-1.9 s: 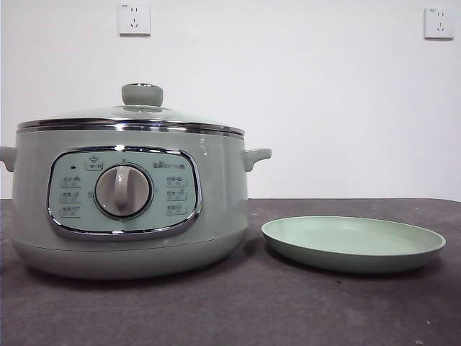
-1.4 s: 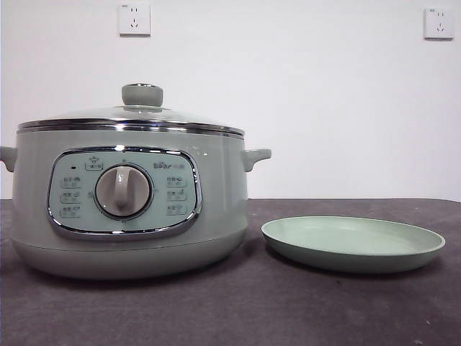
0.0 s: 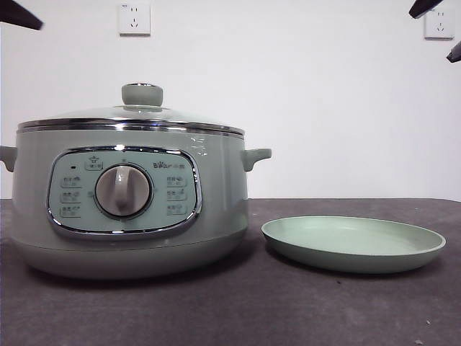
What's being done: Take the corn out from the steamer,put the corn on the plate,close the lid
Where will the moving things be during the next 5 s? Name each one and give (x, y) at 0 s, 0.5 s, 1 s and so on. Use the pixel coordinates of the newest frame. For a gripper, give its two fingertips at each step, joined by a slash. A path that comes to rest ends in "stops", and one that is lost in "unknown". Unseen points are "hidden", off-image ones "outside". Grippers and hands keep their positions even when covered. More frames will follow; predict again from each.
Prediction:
glass steamer lid with knob: (133, 115) (133, 115) (133, 115) (132, 115) (111, 75) (84, 20) hidden hidden hidden (61, 4) (61, 4)
yellow corn cob: hidden hidden hidden hidden hidden hidden hidden hidden (207, 96) (364, 141) (355, 233)
left gripper: (41, 27)/(66, 0) (101, 59)/(144, 31) (123, 103)/(170, 93) (126, 103)/(166, 101) (102, 63)/(141, 61) (72, 9)/(109, 7) outside outside outside outside outside
right gripper: (411, 16)/(448, 60) (411, 16)/(448, 60) (411, 15)/(447, 59) (408, 13)/(444, 58) (370, 14)/(406, 56) (263, 36)/(302, 69) (168, 103)/(205, 119) (146, 198)/(171, 191) (193, 98)/(214, 90) (344, 148)/(368, 133) (337, 236)/(359, 227)

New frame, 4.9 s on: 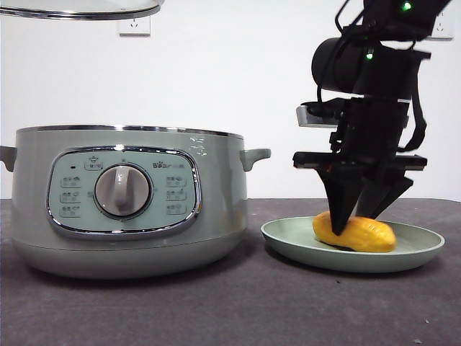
glass steamer lid with knob: (61, 4) (62, 4) (82, 21) (115, 79) (134, 112) (135, 113) (132, 112) stops
left gripper: outside outside outside (104, 59)/(145, 56) (128, 99)/(167, 97) (130, 102)/(168, 99) (125, 100)/(164, 98) (127, 92)/(168, 90) (135, 84)/(178, 79) outside outside
right gripper: (337, 235)/(359, 227) (333, 238)/(365, 227) (331, 167)/(370, 168) (362, 71)/(402, 79) (380, 46)/(420, 56) (380, 46)/(421, 56) (380, 46)/(420, 56) (379, 45)/(419, 55) (391, 31)/(421, 39) (410, 8)/(424, 12) outside

